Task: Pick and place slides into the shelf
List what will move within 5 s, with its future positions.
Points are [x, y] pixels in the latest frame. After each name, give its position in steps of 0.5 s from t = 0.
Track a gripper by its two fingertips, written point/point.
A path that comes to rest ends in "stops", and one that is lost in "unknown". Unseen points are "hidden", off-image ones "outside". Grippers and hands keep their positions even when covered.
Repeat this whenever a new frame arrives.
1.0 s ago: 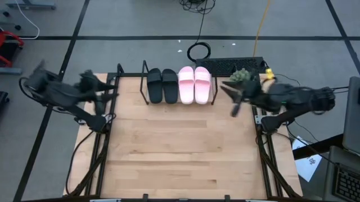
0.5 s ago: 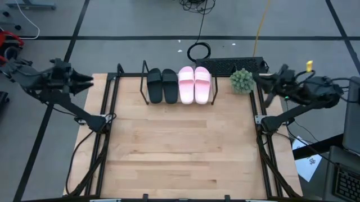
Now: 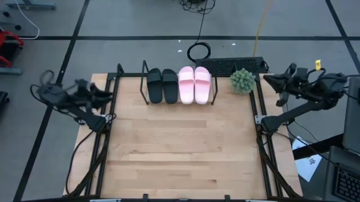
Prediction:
robot's left gripper: [114, 93]/[114, 98] [126, 100]/[127, 104] [117, 92]/[118, 97] [118, 93]/[119, 97] [125, 100]/[126, 104] [127, 103]/[128, 107] [130, 104]/[132, 109] [136, 109]/[138, 114] [139, 113]/[140, 119] [141, 117]/[141, 123] [141, 117]/[141, 123]
robot's right gripper: [263, 77]/[263, 77] [252, 92]/[252, 92] [255, 93]/[255, 93] [253, 91]/[253, 91] [238, 112]/[238, 112] [229, 120]/[229, 120] [226, 112]/[226, 112] stops

